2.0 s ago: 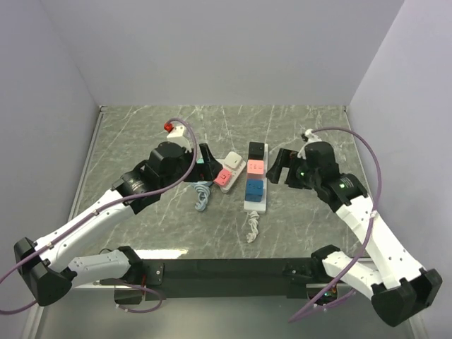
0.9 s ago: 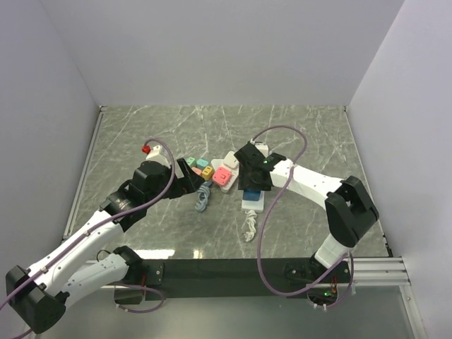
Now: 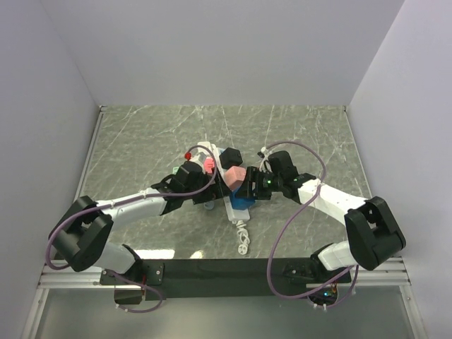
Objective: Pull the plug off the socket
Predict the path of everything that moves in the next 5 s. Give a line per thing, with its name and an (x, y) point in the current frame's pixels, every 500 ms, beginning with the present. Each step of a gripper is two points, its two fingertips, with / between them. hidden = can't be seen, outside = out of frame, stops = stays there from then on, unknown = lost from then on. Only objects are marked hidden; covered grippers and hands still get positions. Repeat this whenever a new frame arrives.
long white power strip: (230, 184) (230, 184) (235, 182) (231, 179) (226, 182) (222, 187) (222, 187) (229, 191) (232, 192) (236, 193) (225, 183)
blue cube plug: (242, 198) (241, 198) (244, 197) (280, 187) (342, 191) (344, 210) (326, 217) stops
pink cube plug: (235, 177) (237, 176) (242, 174) (238, 173) (235, 177) (231, 182) (232, 183) (238, 187) (240, 188) (244, 189) (273, 182)
black cube plug: (231, 158) (235, 157) (241, 155) (237, 153) (235, 157) (232, 162) (233, 162) (240, 166) (241, 167) (246, 167) (231, 158)
robot's left gripper: (213, 197)/(231, 192) (221, 192)/(233, 187) (227, 188)/(233, 186) (223, 186)/(228, 183) (220, 188)/(225, 187) (215, 193)/(221, 192) (216, 194)/(221, 192) (222, 197)/(227, 196) (225, 198)/(230, 197) (225, 198)/(231, 197) (217, 190)/(223, 187)
robot's right gripper: (235, 196)/(246, 197) (234, 195)/(244, 199) (238, 192)/(248, 197) (273, 181)/(285, 187) (341, 186)/(352, 196) (343, 203)/(353, 214) (332, 185)/(348, 204) (254, 173)/(271, 180) (231, 183)/(246, 189) (234, 184)/(245, 190) (260, 179)/(271, 185)

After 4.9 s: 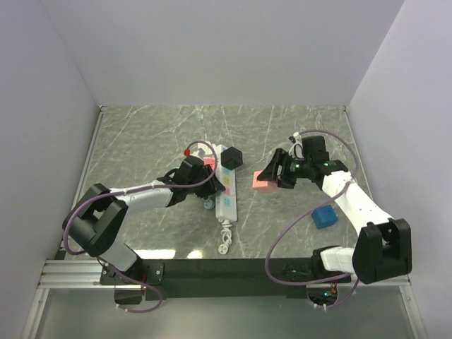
long white power strip: (225, 184) (225, 182) (226, 184) (233, 189) (238, 193) (240, 193) (251, 187) (243, 189) (241, 187) (233, 155) (119, 124)
pink cube plug: (265, 182) (323, 183) (324, 196) (312, 201) (307, 203) stops
black cube plug: (232, 158) (230, 158) (233, 159) (243, 164) (250, 168) (250, 168) (267, 166) (269, 167) (297, 170) (297, 187) (297, 189)
robot's left gripper: (218, 191)/(224, 189) (217, 190)/(223, 187) (218, 191)/(224, 189) (224, 194)/(230, 193) (230, 199)/(235, 198) (231, 199)/(237, 198) (239, 194)/(244, 194) (233, 194)/(238, 193) (232, 192)/(237, 191) (225, 165)/(231, 164) (115, 129)/(121, 124)
robot's right gripper: (258, 178)/(268, 184) (322, 173)/(334, 185) (321, 189)/(334, 203) (289, 164)/(307, 177) (246, 165)/(263, 173) (241, 167)/(253, 173) (262, 163)/(272, 171) (264, 165)/(274, 172) (286, 169)/(298, 177) (300, 173)/(318, 186) (295, 163)/(314, 178)

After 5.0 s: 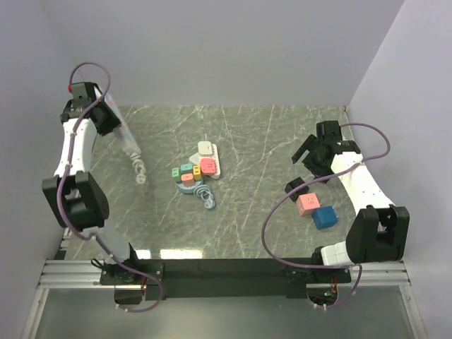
long white power strip: (119, 124) (110, 137) stops
round light blue socket: (189, 183) (189, 183) (189, 183) (189, 183) (189, 183) (197, 186) (216, 197) (223, 202) stops
small yellow plug: (197, 173) (197, 173) (197, 173) (197, 173) hidden hidden hidden hidden (232, 198) (232, 198) hidden
small teal plug: (186, 169) (186, 169) (186, 169) (186, 169) (186, 169) (196, 172) (218, 183) (225, 188) (225, 189) hidden hidden
small green plug: (176, 173) (176, 173) (176, 173) (176, 173) (176, 173) (186, 175) (207, 184) (214, 189) stops
small orange plug: (188, 179) (188, 179) (188, 179) (188, 179) (188, 179) (195, 183) (213, 194) (220, 199) (220, 199) (219, 199) (216, 197)
robot's left gripper: (115, 129)/(121, 124) (114, 146)/(120, 143) (104, 152)/(123, 142) (114, 143)/(135, 129) (134, 172)/(153, 158) (137, 180)/(155, 167) (154, 190)/(171, 179) (181, 191)/(197, 181) (188, 196)/(205, 186) (187, 201)/(204, 192) (187, 203)/(203, 193)
robot's right gripper: (295, 163)/(314, 178) (285, 163)/(304, 176) (273, 167)/(293, 177) (219, 167)/(239, 169) (190, 194)/(208, 187) (202, 194)/(205, 193) (225, 222)/(236, 219) (227, 205)/(243, 200) (227, 201)/(242, 191) (225, 205)/(235, 192) (226, 203)/(232, 196)

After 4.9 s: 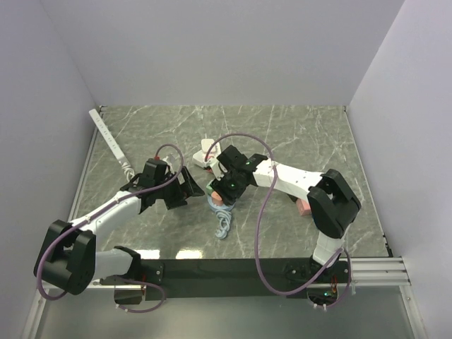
round light blue socket: (221, 201) (222, 200) (222, 199) (222, 198) (228, 194) (226, 194) (226, 198) (228, 209) (229, 215) stops
small yellow plug: hidden (225, 200) (226, 199) (226, 198) (232, 193) (238, 178) (282, 167) (315, 177) (320, 186) hidden (321, 186)
small teal plug: hidden hidden hidden hidden hidden (229, 185) (232, 190) (235, 203) (235, 210) stops
small green plug: (211, 187) (214, 183) (217, 179) (219, 178) hidden (220, 177) (225, 180) (233, 191) (237, 198) stops
small orange plug: (217, 198) (215, 193) (216, 190) (217, 188) (222, 184) (220, 185) (220, 190) (223, 198) (225, 203) stops
robot's left gripper: (187, 202)/(203, 193) (190, 200)/(206, 191) (198, 206)/(213, 197) (211, 204)/(218, 199) (213, 200)/(220, 195) (209, 202)/(217, 197) (209, 201)/(215, 198) (210, 200)/(212, 199) (213, 195)/(213, 195) (211, 195)/(211, 195) (208, 195)/(208, 195)
robot's right gripper: (226, 203)/(232, 195) (223, 202)/(232, 199) (219, 199)/(229, 199) (219, 198)/(229, 198) (224, 194)/(234, 194) (235, 172)/(245, 174) (278, 157)/(288, 162) (316, 176)/(324, 183) (312, 177)/(328, 191) (263, 173)/(283, 179) (232, 200)/(250, 205)

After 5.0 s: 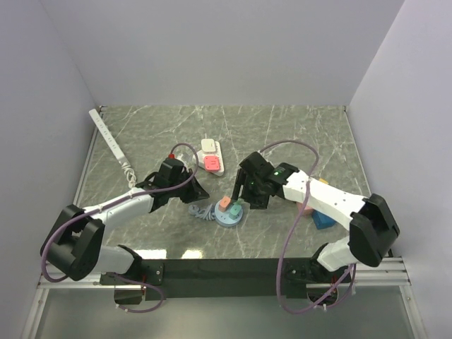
round light blue socket: (229, 215) (228, 214) (224, 210) (222, 209) (224, 210) (227, 208) (230, 203) (230, 205) (234, 201) (228, 202) (230, 201)
small teal plug: (235, 210) (235, 210) hidden hidden hidden hidden hidden hidden hidden hidden (238, 184)
small green plug: (237, 198) hidden (223, 189) (222, 191) (222, 191) (224, 189) (226, 184) (223, 188) (231, 182) (225, 184) (225, 185)
small orange plug: (225, 203) (224, 203) (219, 202) (217, 203) (220, 205) (223, 202) (225, 197) (223, 201) (229, 195) (223, 197) (225, 197)
robot's left gripper: (208, 195)/(208, 195) (206, 196)/(206, 196) (205, 197)/(205, 197) (204, 197)/(215, 193) (209, 201)/(216, 199) (216, 203)/(219, 201) (217, 194)/(221, 193) (217, 196)/(217, 196) (217, 197)/(217, 197) (214, 202)/(214, 201) (201, 191)/(213, 185)
robot's right gripper: (232, 200)/(250, 206) (230, 206)/(242, 211) (228, 213)/(235, 215) (225, 209)/(232, 208) (228, 206)/(234, 204) (232, 205)/(238, 204) (234, 197)/(240, 196) (233, 201)/(239, 198) (238, 200)/(244, 198) (231, 198)/(237, 196) (233, 184)/(239, 185)

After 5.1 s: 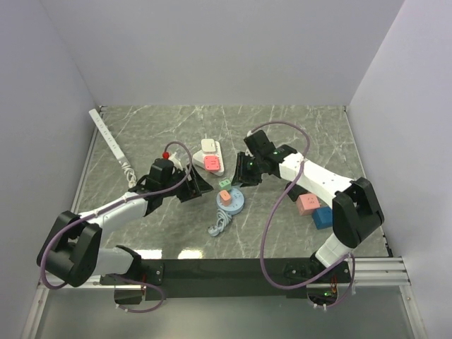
round light blue socket: (230, 201) (230, 201) (230, 201) (230, 201) (230, 201) (224, 200) (220, 200) (223, 198) (227, 196) (230, 201) (229, 195)
small teal plug: (238, 184) hidden (299, 174) hidden (299, 174) (299, 174) (299, 174) (299, 174) (299, 174) hidden hidden
robot's left gripper: (201, 194)/(212, 188) (198, 200)/(210, 194) (197, 203)/(209, 197) (193, 202)/(205, 196) (190, 205)/(202, 198) (197, 201)/(207, 194) (205, 198)/(208, 195) (206, 195)/(209, 193) (202, 197)/(202, 197) (199, 201)/(205, 197) (203, 205)/(212, 199)
robot's right gripper: (233, 184)/(239, 185) (284, 161)/(290, 164) (285, 161)/(304, 170) (226, 187)/(245, 181) (219, 204)/(227, 200) (216, 202)/(222, 200) (211, 197)/(217, 196) (215, 194)/(221, 193) (218, 195)/(225, 193) (218, 201)/(224, 200) (221, 191)/(227, 191)

